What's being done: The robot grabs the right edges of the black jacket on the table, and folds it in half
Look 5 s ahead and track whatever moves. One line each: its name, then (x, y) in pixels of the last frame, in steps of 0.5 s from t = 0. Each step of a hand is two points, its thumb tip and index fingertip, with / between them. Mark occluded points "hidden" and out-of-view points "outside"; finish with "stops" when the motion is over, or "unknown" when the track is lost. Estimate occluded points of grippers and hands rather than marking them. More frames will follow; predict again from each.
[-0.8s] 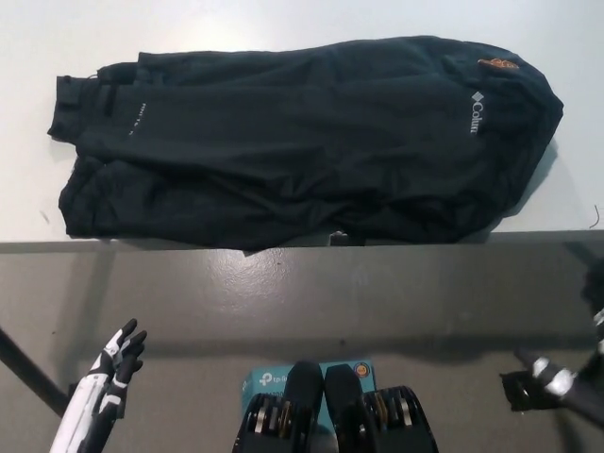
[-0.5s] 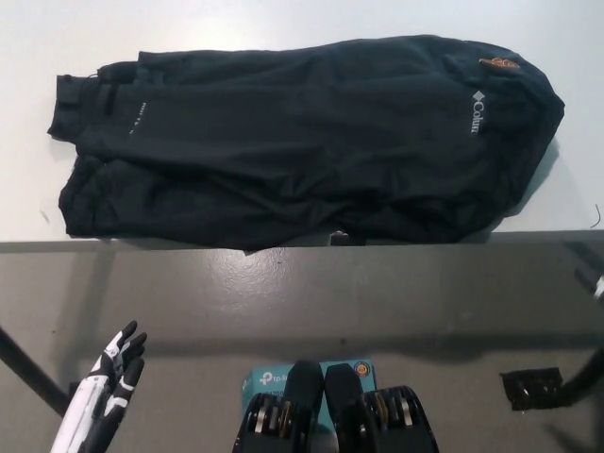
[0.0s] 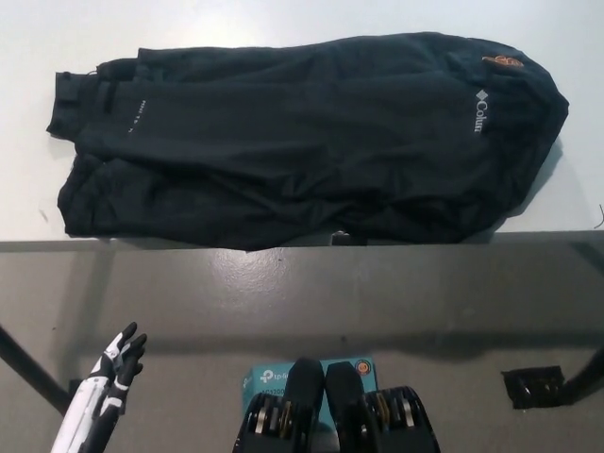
black jacket: (310, 143) (310, 143) (310, 143) (310, 143) (300, 145) (289, 145) (292, 143) (341, 137) (393, 123) (329, 129) (288, 137)
left robot hand: (133, 358)/(134, 325) (141, 356)/(134, 316) (140, 351)/(132, 311) (136, 347)/(131, 310) (148, 344)/(133, 301) (159, 341)/(135, 293) (162, 336)/(138, 289) (163, 342)/(140, 297) stops
right robot hand: outside (576, 126)/(584, 101) (544, 142)/(547, 156) (533, 116)/(542, 138) (496, 125)/(513, 129) (462, 130)/(485, 120) (469, 111)/(488, 99) (548, 74)/(561, 67) outside outside (217, 83)/(220, 45)

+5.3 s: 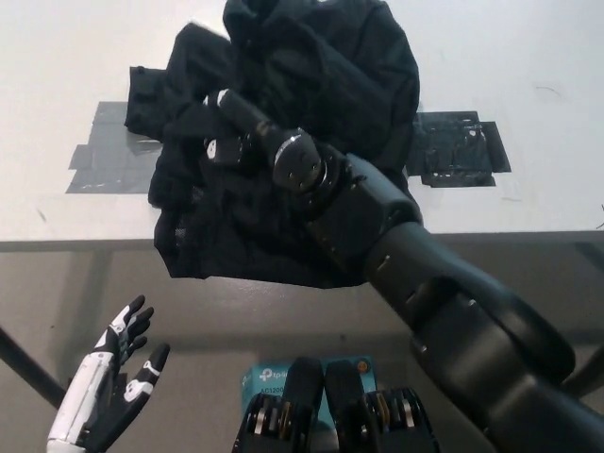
black jacket: (283, 145) (279, 144) (270, 142) (275, 136) (287, 143) (293, 149) stops
left robot hand: (166, 345)/(142, 297) (173, 351)/(149, 300) (174, 355)/(152, 304) (173, 357)/(150, 307) (164, 351)/(144, 309) (160, 347)/(142, 305) (160, 335)/(145, 291) (154, 317)/(146, 275) (147, 315)/(147, 278) (143, 323)/(146, 287) (142, 337)/(143, 306)
right robot hand: (195, 151)/(196, 102) (158, 164)/(158, 86) (79, 105)/(74, 9) outside outside (410, 48)/(452, 0) (372, 67)/(399, 18) (545, 196)/(593, 109) (520, 356)/(561, 205) (455, 407)/(492, 311) (446, 428)/(484, 327)

